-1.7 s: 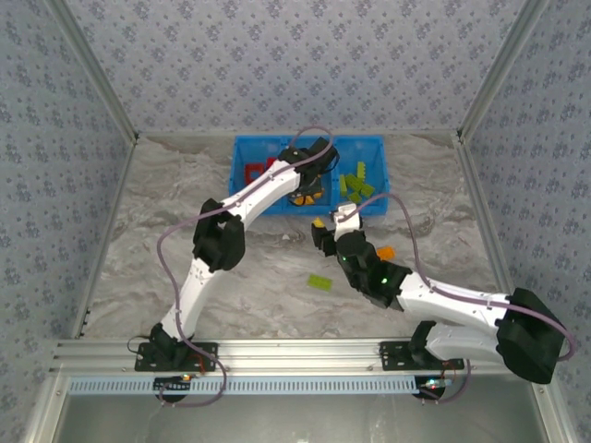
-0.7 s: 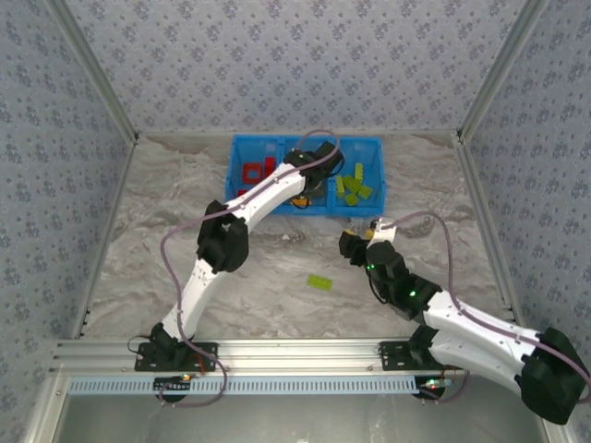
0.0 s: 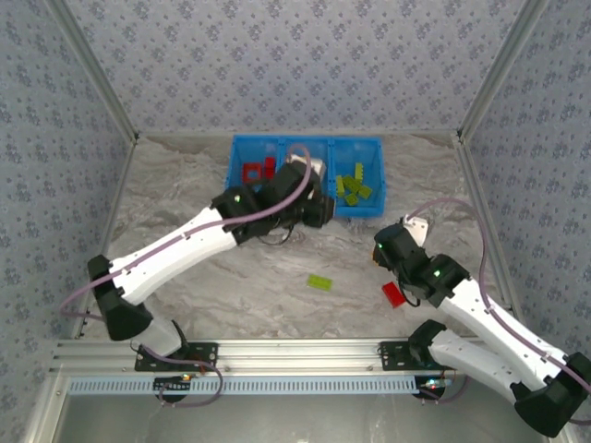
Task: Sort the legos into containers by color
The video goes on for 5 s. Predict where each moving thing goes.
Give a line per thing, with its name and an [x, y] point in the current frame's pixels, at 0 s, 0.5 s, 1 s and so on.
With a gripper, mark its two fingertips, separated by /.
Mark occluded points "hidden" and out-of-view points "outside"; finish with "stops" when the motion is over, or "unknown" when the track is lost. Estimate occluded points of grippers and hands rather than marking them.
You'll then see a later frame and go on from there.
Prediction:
orange lego brick: [384, 254] [383, 254] [383, 255] [380, 255] hidden hidden hidden [322, 184] stops
robot's left gripper: [313, 203]/[328, 205] [313, 265]/[326, 274] [322, 265]/[335, 276] [304, 248]/[321, 257] [252, 203]/[269, 201] [268, 213]/[284, 211] [268, 215]/[283, 211] [277, 222]/[292, 220] [336, 253]/[354, 251] [374, 281]/[394, 276] [381, 292]/[400, 287]
robot's right gripper: [384, 244]/[405, 250] [381, 243]/[400, 260] [379, 244]/[389, 259] [363, 234]/[367, 238] [308, 183]/[315, 183] [315, 175]/[322, 174] [311, 173]/[324, 172] [313, 156]/[327, 156] [366, 194]/[387, 194] [395, 245]/[415, 244] [409, 255]/[429, 256]

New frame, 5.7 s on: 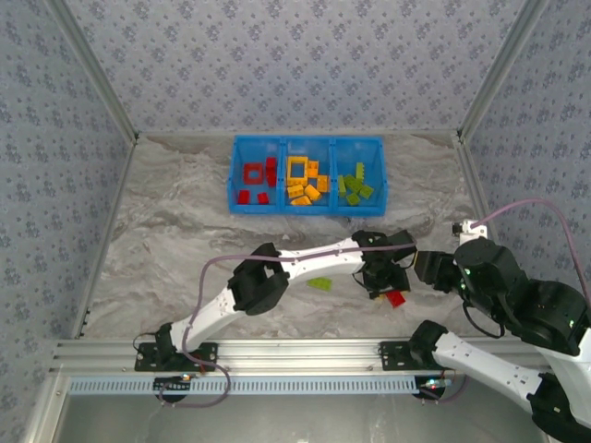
long red lego brick: [393, 294] [379, 290] [358, 284] [356, 284] [314, 226] [258, 197] [252, 189] stops
robot's left gripper: [382, 297]/[400, 293] [373, 293]/[383, 290] [346, 285]/[360, 281] [348, 283]/[357, 281] [315, 227]/[325, 222] [242, 193]/[251, 189] [248, 183]/[257, 181] [244, 188]/[259, 184] [239, 192]/[257, 188] [239, 284]/[252, 292] [236, 284]/[250, 289]
robot's right gripper: [419, 255]/[439, 256] [419, 255]/[439, 257] [415, 255]/[434, 256] [414, 255]/[433, 256] [369, 261]/[384, 255] [283, 250]/[299, 236] [267, 229]/[285, 217] [271, 232]/[290, 221] [304, 263]/[323, 246] [310, 284]/[325, 264] [315, 290]/[325, 271]

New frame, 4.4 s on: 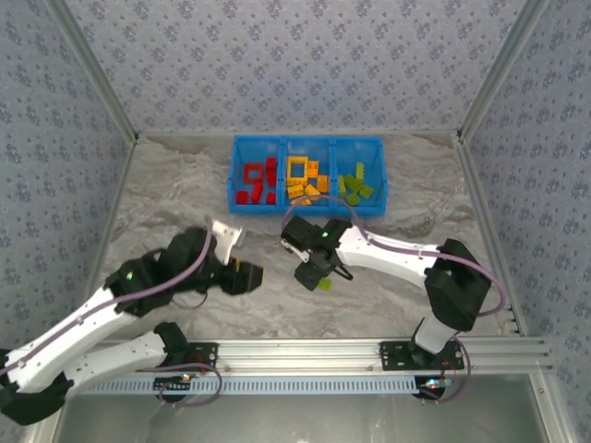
green lego brick: [319, 282] [319, 282] [319, 282] [318, 284] hidden hidden hidden hidden [348, 170] stops
robot's left gripper: [248, 266]/[263, 271] [234, 286]/[248, 291] [236, 282]/[250, 287] [234, 281]/[248, 285] [239, 279]/[254, 284] [284, 235]/[304, 239] [318, 181]/[339, 183] [330, 174]/[351, 180] [332, 177]/[352, 184] [252, 183]/[287, 182] [149, 238]/[183, 228]
robot's right gripper: [309, 279]/[325, 261] [314, 290]/[325, 269] [315, 289]/[323, 273] [317, 290]/[323, 278] [320, 277]/[325, 269] [352, 198]/[361, 196] [346, 165]/[354, 167] [347, 159]/[354, 164] [345, 156]/[356, 167] [360, 139]/[390, 156] [413, 219]/[448, 230]

